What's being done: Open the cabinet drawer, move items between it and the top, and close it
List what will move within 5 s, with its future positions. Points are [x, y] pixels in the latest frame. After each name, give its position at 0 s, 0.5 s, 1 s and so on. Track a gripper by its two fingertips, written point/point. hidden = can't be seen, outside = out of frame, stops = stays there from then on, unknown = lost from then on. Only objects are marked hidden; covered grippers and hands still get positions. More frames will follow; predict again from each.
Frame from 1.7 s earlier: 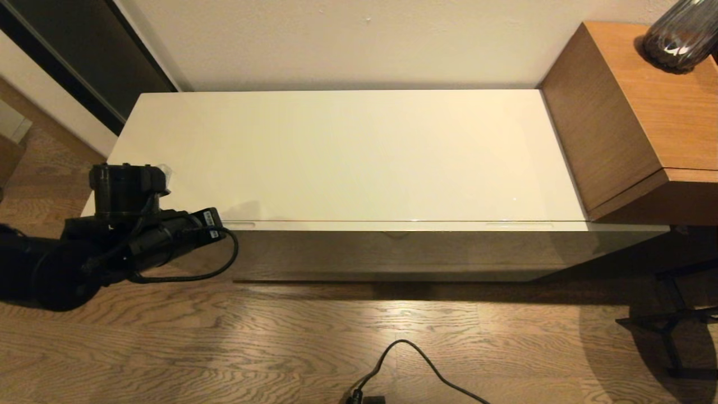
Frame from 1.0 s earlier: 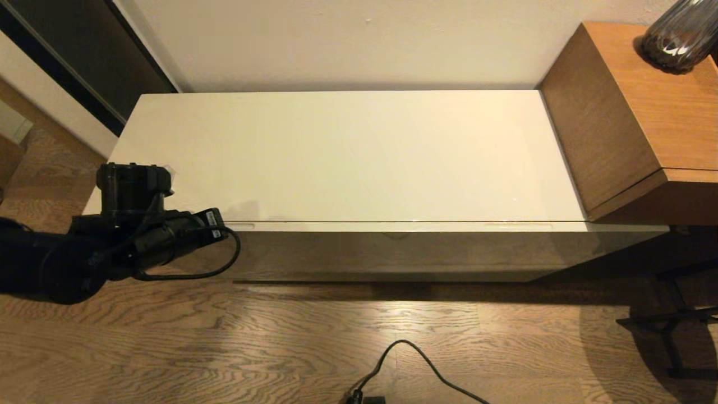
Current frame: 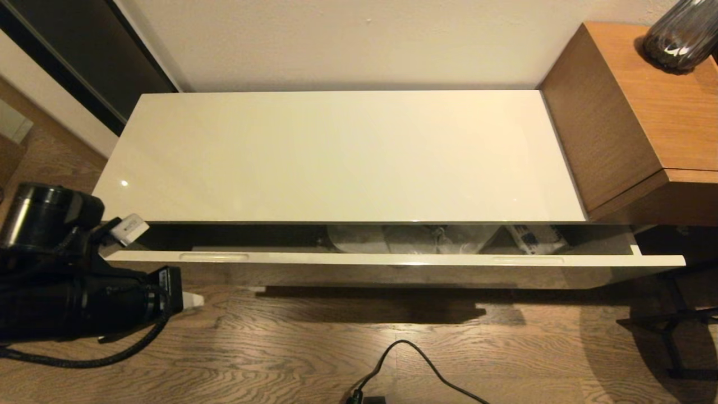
white cabinet drawer: [376, 258] [376, 261] [376, 262] [376, 269] [376, 305] [376, 315] stops
black tape roll: hidden hidden hidden [274, 227] [267, 272] [265, 288] stops
robot's left gripper: [200, 290]/[202, 289] [210, 223]/[212, 222] [225, 233]/[227, 232] [226, 271]/[228, 270] [215, 299]/[217, 298] [185, 332]/[187, 330] [186, 344]/[189, 343] [196, 351]/[199, 350] [207, 335]/[210, 333] [227, 310]/[229, 310] [161, 326]/[164, 327]

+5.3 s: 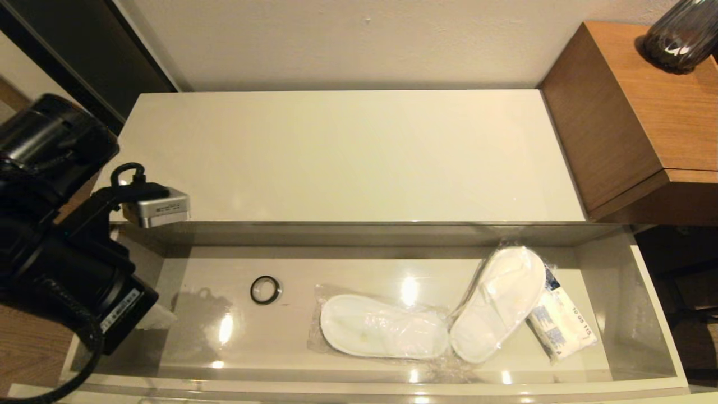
robot's left gripper: [178, 307]/[180, 309] [123, 303]/[125, 305] [129, 296]/[130, 298] [179, 271]/[181, 271] [185, 263]/[186, 264] [183, 276]/[184, 277] [202, 278]/[203, 279] [181, 300]/[182, 302] [191, 302]/[191, 303] [167, 336]/[167, 337] [182, 347]/[183, 348]

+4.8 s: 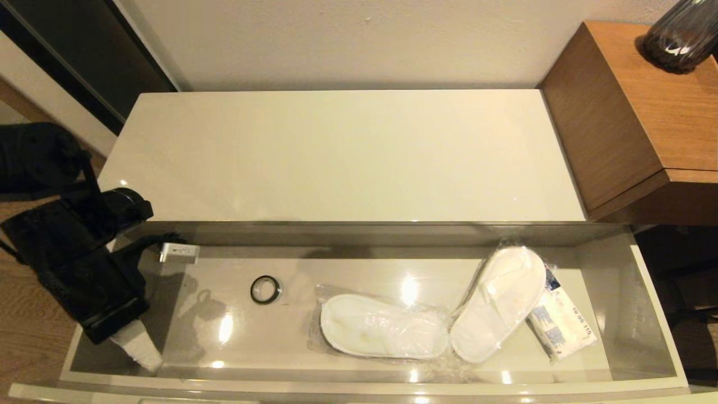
black tape roll: [265, 290] [265, 290] [265, 290] [265, 290] [265, 290] [271, 284] stops
robot's left gripper: [165, 354]/[166, 355] [206, 329]/[207, 330] [213, 324]/[214, 324] [184, 328]/[184, 330] [178, 312]/[177, 314] [202, 289]/[201, 290] [215, 276]/[214, 278] [236, 226]/[236, 227] [236, 229]/[236, 231] [222, 247]/[221, 248] [208, 272]/[208, 274]

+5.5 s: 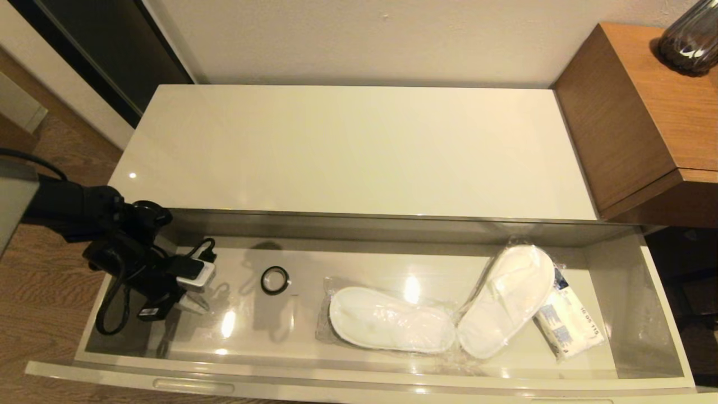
robot's left gripper: [208, 296]/[207, 298] [213, 298]/[212, 300] [225, 290]/[225, 292] [237, 283]/[237, 284] [249, 270]/[249, 272] [255, 275]/[255, 277] [260, 274]/[260, 277] [260, 259]/[263, 286] [271, 254]/[275, 291] [279, 248]/[283, 288] [280, 248]/[284, 289]

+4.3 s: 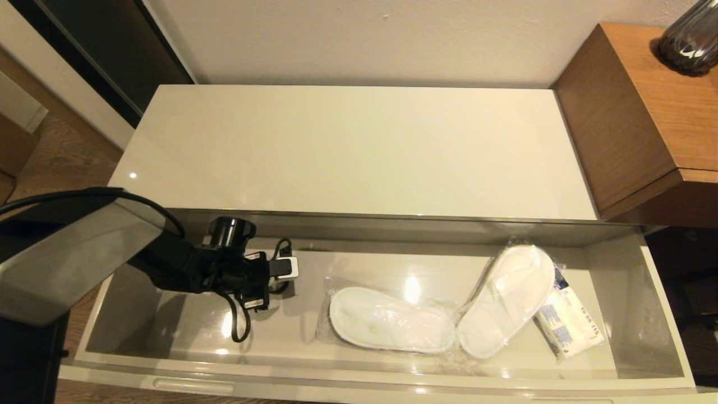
black tape roll: [275, 279] [275, 279] [275, 279] [275, 279] [275, 279] [273, 278] [270, 278] [265, 279] [254, 281] [233, 256] [217, 201]
robot's left gripper: [276, 253]/[280, 292] [280, 248]/[285, 289] [280, 250]/[284, 291] [281, 250]/[285, 291] [282, 254]/[285, 285] [280, 257]/[283, 281] [276, 255]/[279, 279] [271, 255]/[274, 280] [260, 259]/[263, 286] [240, 240]/[245, 269] [201, 149]/[216, 182]

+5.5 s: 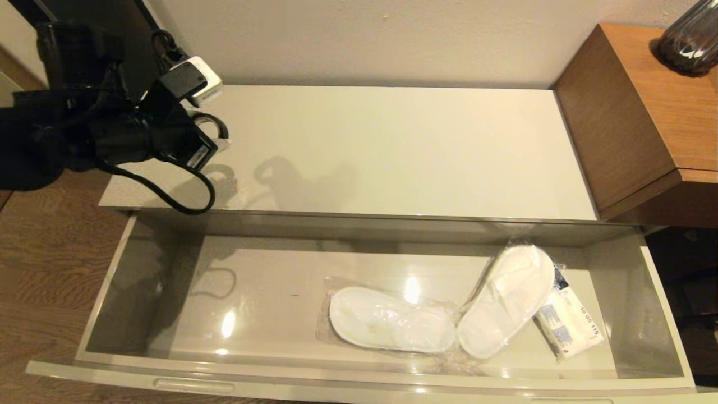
black tape roll: [208, 132] [240, 158] [250, 170] stops
robot's left gripper: [198, 95]/[226, 123] [234, 119]/[257, 139] [249, 147]/[270, 165] [238, 138]/[269, 164] [196, 117]/[240, 152] [79, 149]/[82, 151] outside outside outside outside outside

